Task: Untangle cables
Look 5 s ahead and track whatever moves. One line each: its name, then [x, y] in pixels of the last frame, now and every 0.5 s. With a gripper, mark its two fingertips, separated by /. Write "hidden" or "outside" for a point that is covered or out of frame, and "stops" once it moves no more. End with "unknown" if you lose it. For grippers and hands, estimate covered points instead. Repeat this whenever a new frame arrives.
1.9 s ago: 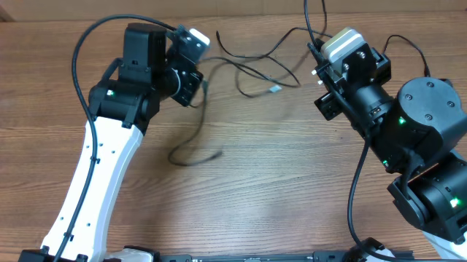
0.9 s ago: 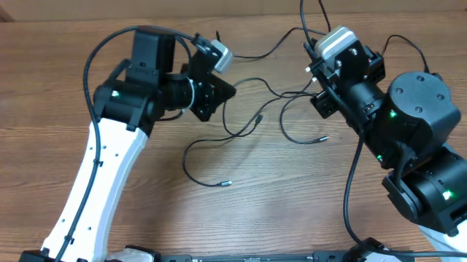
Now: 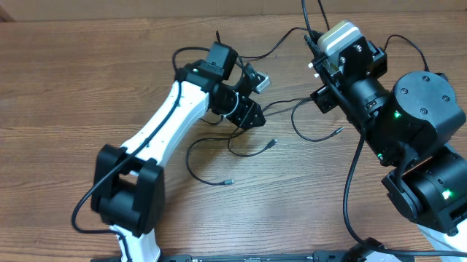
black cable with silver plugs: [257, 130] [257, 131] [257, 131] [252, 119] [245, 119] [247, 127] [247, 127] [247, 127] [247, 127] [246, 130] [236, 134]
black cable with dark plugs: [285, 95] [285, 95] [285, 95] [296, 76] [345, 66] [361, 86] [361, 87] [361, 87] [361, 88] [352, 81] [332, 76]
robot's left gripper: [257, 119]/[265, 123] [270, 118]/[288, 133] [267, 108]/[289, 128] [254, 87]/[278, 106] [219, 42]/[251, 66] [219, 55]/[249, 79] [252, 84]/[269, 115] [290, 109]/[297, 139] [299, 117]/[305, 141] [298, 126]/[298, 126] [241, 123]/[241, 123]
robot's right gripper: [311, 39]/[311, 39] [311, 39]/[311, 39] [311, 39]/[311, 39] outside outside outside outside outside outside outside outside

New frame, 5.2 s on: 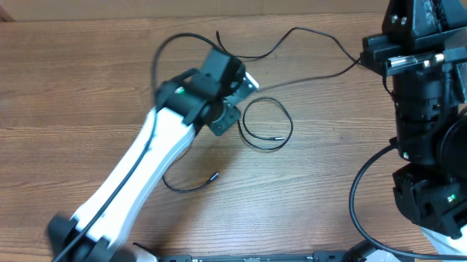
black cable with dark plugs: [321, 76] [310, 60] [325, 47] [350, 32] [358, 54] [362, 70] [366, 73] [372, 99] [374, 102] [375, 106] [376, 106]
robot's left gripper: [219, 107]/[219, 107] [177, 71]/[177, 71] [166, 61]/[166, 61] [192, 39]/[193, 39] [222, 47]/[222, 48] [226, 63]/[226, 63] [226, 57]/[231, 70] [228, 55]/[239, 87] [228, 56]/[240, 88] [212, 53]/[235, 80] [178, 59]/[208, 77]
robot's right gripper: outside outside outside outside outside outside outside outside outside [436, 56]/outside [344, 84]/[367, 80]

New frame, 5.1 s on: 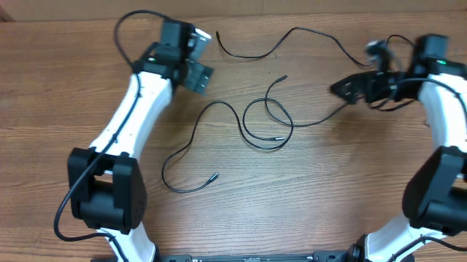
black cable with silver plugs: [229, 135] [229, 135] [229, 135] [229, 135] [229, 135] [229, 135] [229, 136] [228, 137] [224, 139] [219, 142] [193, 127]
robot's left gripper: [166, 60]/[199, 74] [129, 77]/[165, 80] [112, 78]/[147, 74] [113, 81]/[148, 76] [119, 83]/[154, 78] [120, 83]/[154, 78] [121, 84]/[155, 79] [121, 84]/[155, 79] [121, 86]/[155, 81] [121, 88]/[156, 83] [122, 90]/[156, 85]
robot's right gripper: [328, 92]/[348, 84] [275, 137]/[288, 118] [260, 157]/[270, 134] [260, 163]/[269, 142] [250, 148]/[261, 128] [254, 135]/[266, 121] [264, 148]/[276, 135] [268, 146]/[273, 139] [261, 149]/[261, 149] [236, 139]/[236, 139] [219, 98]/[219, 98]

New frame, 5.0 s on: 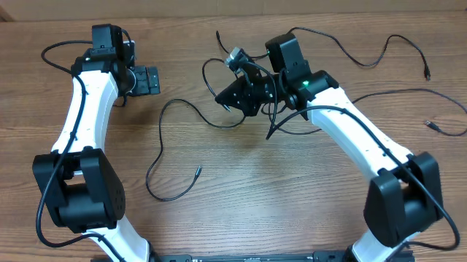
black cable with silver plugs: [193, 127] [216, 121] [275, 135] [334, 149] [360, 156] [364, 158] [368, 160] [371, 160] stops
robot's right gripper: [219, 98]/[219, 98] [265, 84]/[265, 84] [348, 104]/[348, 104] [443, 109]/[443, 109] outside outside outside outside [450, 103]/outside [392, 80]/[422, 93] [330, 82]/[365, 81]

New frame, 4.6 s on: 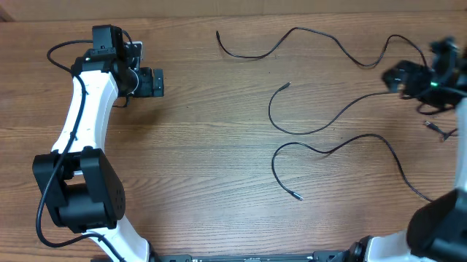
robot's left gripper: [130, 89]/[163, 87] [130, 90]/[163, 87] [130, 90]/[163, 87] [130, 90]/[163, 87] [130, 89]/[163, 87] [130, 90]/[163, 87] [130, 90]/[163, 87] [130, 94]/[164, 92] [110, 56]/[153, 58] [122, 68]/[168, 78] [124, 103]/[171, 116]
robot's right gripper: [377, 77]/[410, 86] [328, 82]/[363, 81] stops

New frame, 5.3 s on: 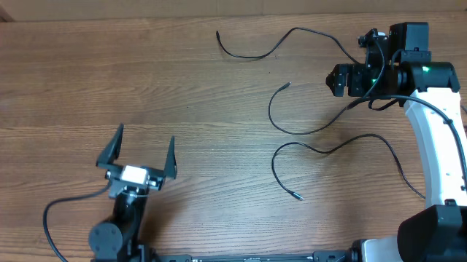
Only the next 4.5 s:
robot's left gripper: [126, 126]/[172, 137] [122, 143]/[165, 147] [122, 154]/[161, 153] stops
robot's right gripper: [329, 82]/[364, 81] [328, 82]/[363, 81] [329, 82]/[364, 81] [328, 82]/[363, 81] [328, 82]/[364, 81] [328, 82]/[364, 81] [328, 82]/[363, 81] [328, 82]/[364, 81] [327, 88]/[362, 87] [321, 89]/[358, 83]

